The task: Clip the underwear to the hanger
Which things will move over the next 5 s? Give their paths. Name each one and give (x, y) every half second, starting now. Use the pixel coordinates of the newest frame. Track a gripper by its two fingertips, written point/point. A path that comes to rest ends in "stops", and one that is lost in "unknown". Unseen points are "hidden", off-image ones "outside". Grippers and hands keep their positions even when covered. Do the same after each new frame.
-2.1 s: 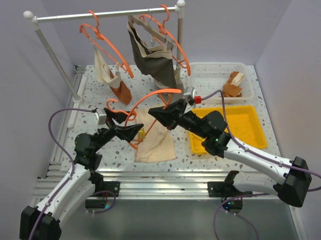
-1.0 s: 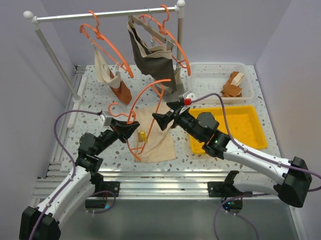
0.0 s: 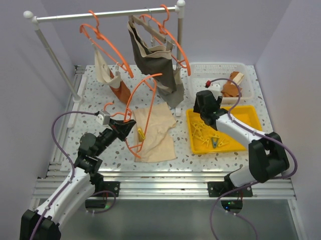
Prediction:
robot's right gripper: (200, 106)/(212, 108) (201, 116)/(209, 117) (196, 119)/(206, 120) (198, 119)/(205, 119) (198, 119)/(203, 119) (202, 121)/(204, 121) (202, 121)/(207, 121) (196, 117)/(207, 117) (194, 121)/(205, 121) (198, 121)/(204, 121) (199, 121)/(204, 121)

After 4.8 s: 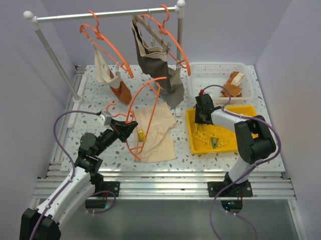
orange plastic hanger: (139, 115) (139, 115) (139, 115) (139, 115) (139, 115) (140, 115) (141, 117) (144, 120) (146, 123) (147, 125) (147, 125)
yellow clothespin: (142, 136) (142, 136) (142, 136) (142, 136) (142, 136) (142, 136) (143, 137) (143, 139) (143, 142) (144, 145) (144, 145)
yellow clothespin: (200, 124) (200, 124) (200, 121) (200, 121) (201, 122) (205, 118) (195, 115) (180, 114) (165, 113) (155, 117) (155, 117)
robot's left gripper: (136, 122)/(137, 123) (136, 122)/(137, 123) (136, 122)/(137, 123) (137, 122)/(137, 123) (137, 122)/(137, 123) (137, 122)/(137, 123) (139, 125)/(139, 125) (140, 127)/(141, 127) (141, 129)/(141, 130) stops
robot's right gripper: (199, 121)/(203, 121) (202, 120)/(206, 120) (198, 116)/(202, 116) (195, 117)/(206, 117) (199, 118)/(203, 118) (204, 115)/(205, 115) (196, 94)/(198, 93) (172, 103)/(173, 101) (159, 113)/(159, 110) (151, 117)/(151, 115) (151, 117)/(152, 114)

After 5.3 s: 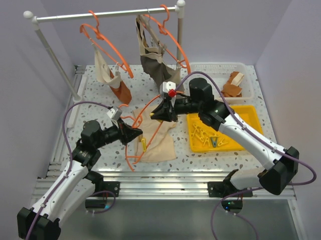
orange plastic hanger: (147, 125) (147, 125) (146, 125) (146, 124) (145, 124) (144, 123) (143, 121) stops
yellow clothespin: (144, 145) (144, 145) (144, 145) (143, 144) (143, 144) (143, 142) (143, 140) stops
yellow clothespin: (155, 117) (157, 117) (158, 118) (156, 120) (150, 131) (146, 139) stops
robot's left gripper: (142, 131)/(142, 131) (142, 131)/(142, 131) (141, 130)/(142, 131) (141, 130)/(141, 131) (141, 130)/(141, 130) (138, 127)/(139, 128) stops
robot's right gripper: (152, 116)/(152, 114) (153, 115)/(153, 113) (155, 117)/(155, 115) (156, 122)/(157, 111) (157, 123)/(159, 107) (163, 125)/(170, 111) (151, 137)/(156, 127) (143, 132)/(148, 124) (150, 140)/(156, 130) (149, 142)/(155, 135) (146, 142)/(151, 135)

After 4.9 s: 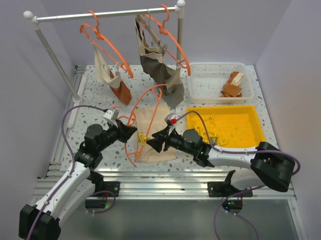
orange plastic hanger: (140, 121) (141, 121) (141, 121) (142, 123) (144, 127) (145, 127) (145, 128) (145, 128) (143, 126) (145, 128) (145, 128)
yellow clothespin: (142, 139) (141, 140) (142, 139) (143, 141) (143, 144) (144, 145) (145, 145) (145, 145) (144, 143) (145, 146) (147, 146)
yellow clothespin: (146, 139) (147, 140) (151, 129) (156, 120) (161, 113) (163, 112) (162, 114) (162, 115) (159, 113) (161, 116) (159, 124)
robot's left gripper: (136, 128)/(136, 128) (137, 128)/(137, 129) (137, 129)/(137, 129) (138, 129)/(138, 129) (138, 132)/(139, 132) (139, 135)/(139, 135) (140, 135)/(140, 135) (140, 135)/(141, 135) (139, 133)/(139, 133) (141, 136)/(141, 136) (138, 135)/(144, 138)
robot's right gripper: (146, 141)/(152, 135) (145, 140)/(149, 135) (147, 131)/(151, 127) (157, 105)/(162, 102) (156, 107)/(168, 100) (161, 125)/(171, 119) (153, 134)/(159, 130) (151, 135)/(157, 132) (154, 134)/(158, 130) (149, 131)/(152, 128) (150, 129)/(150, 129)

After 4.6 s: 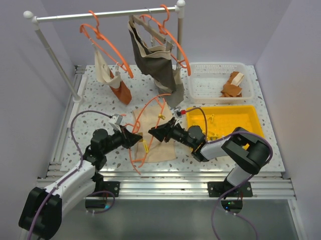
yellow clothespin: (145, 146) (147, 146) (147, 143) (147, 142) (148, 140) (148, 140) (148, 140) (148, 143) stops
yellow clothespin: (161, 117) (158, 125) (158, 122) stops
robot's left gripper: (141, 136)/(141, 136) (137, 135)/(144, 138) (135, 138)/(141, 141) (130, 137)/(139, 139) (125, 134)/(134, 136) (136, 135)/(142, 139) (141, 137)/(147, 142) (144, 135)/(151, 139) (147, 136)/(152, 140) (148, 136)/(151, 138) (149, 137)/(151, 139)
robot's right gripper: (149, 130)/(151, 128) (150, 129)/(150, 129) (152, 127)/(152, 127) stops

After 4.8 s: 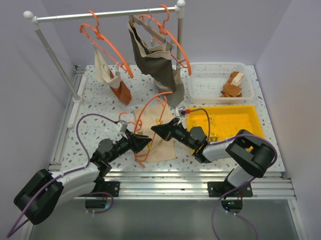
orange plastic hanger: (146, 125) (149, 124) (152, 122) (156, 120) (163, 120) (165, 120) (165, 120) (164, 120) (164, 120) stops
yellow clothespin: (148, 145) (149, 142) (149, 139) (152, 138) (157, 140) stops
yellow clothespin: (159, 122) (162, 120) (165, 119) (169, 118) (175, 118) (177, 118) (177, 119) (176, 119) (176, 118) stops
robot's left gripper: (149, 137)/(151, 139) (150, 137)/(152, 138) (148, 132)/(150, 133) (151, 131)/(152, 132) (155, 135)/(157, 136) (158, 138)/(159, 139) (157, 139)/(161, 140) (159, 141)/(164, 144) (161, 143)/(162, 144) (159, 141)/(163, 143) (157, 139)/(163, 143)
robot's right gripper: (152, 127)/(152, 127) (154, 126)/(154, 126) (157, 122)/(157, 122) (160, 120)/(161, 120) (166, 120)/(166, 120) stops

